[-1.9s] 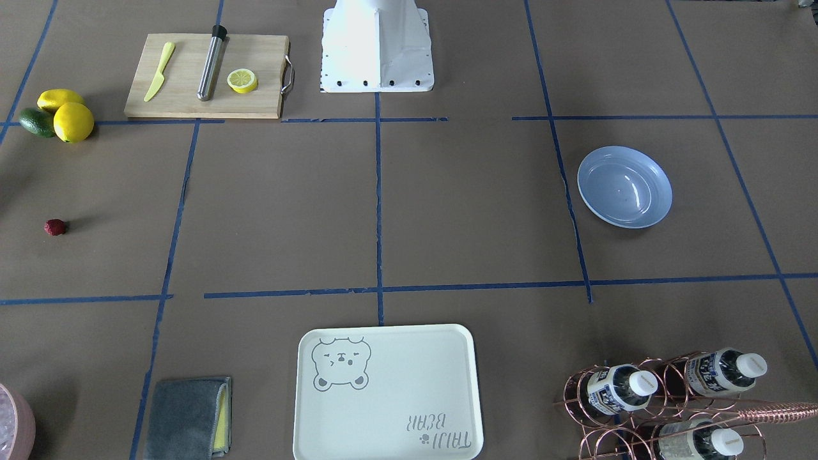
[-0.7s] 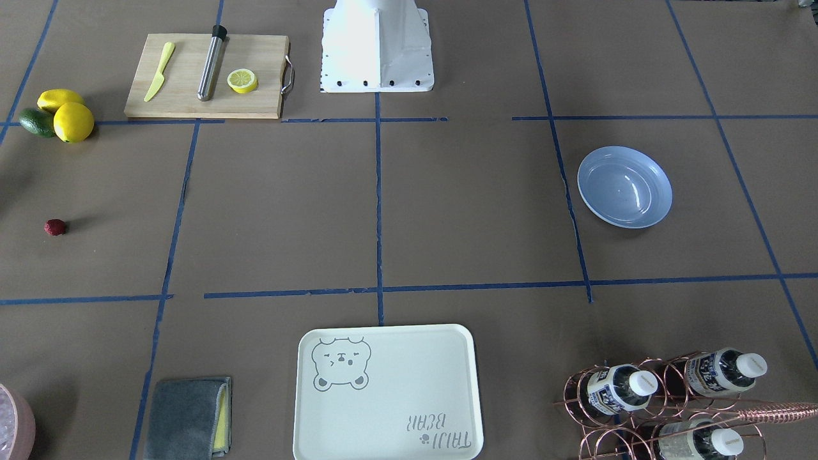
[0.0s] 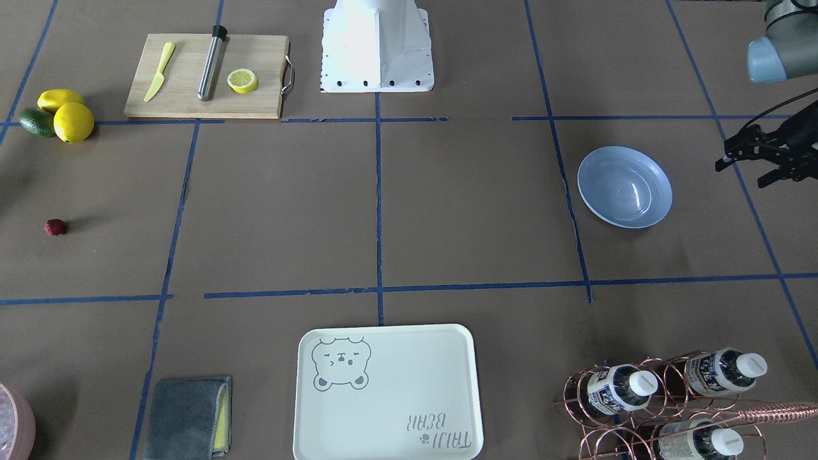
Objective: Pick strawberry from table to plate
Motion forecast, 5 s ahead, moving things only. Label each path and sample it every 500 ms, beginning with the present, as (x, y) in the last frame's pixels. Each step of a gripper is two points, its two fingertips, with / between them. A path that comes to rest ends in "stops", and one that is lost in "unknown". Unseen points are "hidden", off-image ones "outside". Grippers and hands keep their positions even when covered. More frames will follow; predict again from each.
blue plate: (624, 188) (624, 188) (608, 188) (581, 189) (554, 189) (491, 188) (414, 186) (369, 185) stops
robot's left gripper: (759, 180)/(718, 165) (706, 191)/(672, 179) (682, 198)/(659, 189) (665, 195)/(663, 194) (624, 192)/(622, 192) (481, 185)/(480, 185) (423, 179)/(421, 179) (416, 180)/(414, 180) (427, 175)/(401, 173) stops
robot's right gripper: outside outside outside outside outside outside outside outside outside (42, 189)/outside (66, 223)/(19, 231)

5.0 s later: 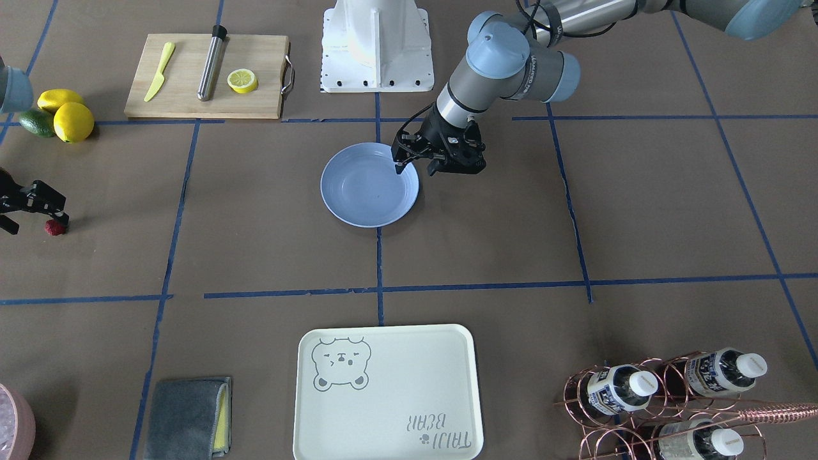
red strawberry: (55, 227) (55, 227) (58, 226) (79, 220) (202, 197) (325, 173) (368, 179) (373, 187) stops
robot's left gripper: (428, 172)/(398, 170) (429, 173)/(399, 171) (428, 173)/(399, 171) (428, 173)/(399, 171) (429, 167)/(399, 163) (474, 147)/(443, 141) (501, 146)/(468, 140) (504, 147)/(470, 141) (504, 148)/(469, 143) (508, 150)/(474, 144) (563, 161)/(526, 152)
robot's right gripper: (66, 223)/(19, 231) (75, 227)/(30, 235) (71, 229)/(42, 234) (84, 223)/(68, 226) (207, 197)/(193, 200) (340, 176)/(327, 178) (387, 182)/(373, 182) (383, 195)/(369, 194) (379, 196)/(363, 195) (381, 181)/(343, 178) (291, 164)/(249, 161)

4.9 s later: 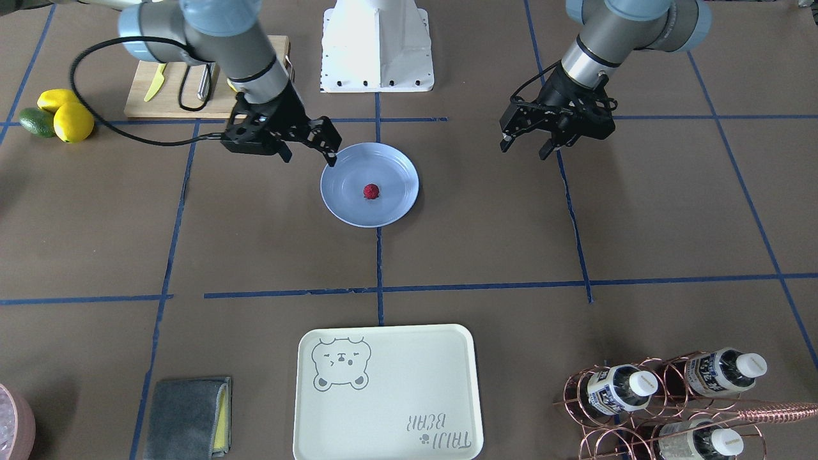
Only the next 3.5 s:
robot's left gripper: (540, 156)/(504, 148) (651, 172)/(610, 159) (813, 174)/(757, 158) outside outside stops
robot's right gripper: (331, 165)/(289, 161) (169, 171)/(123, 173) (1, 175)/outside outside stops

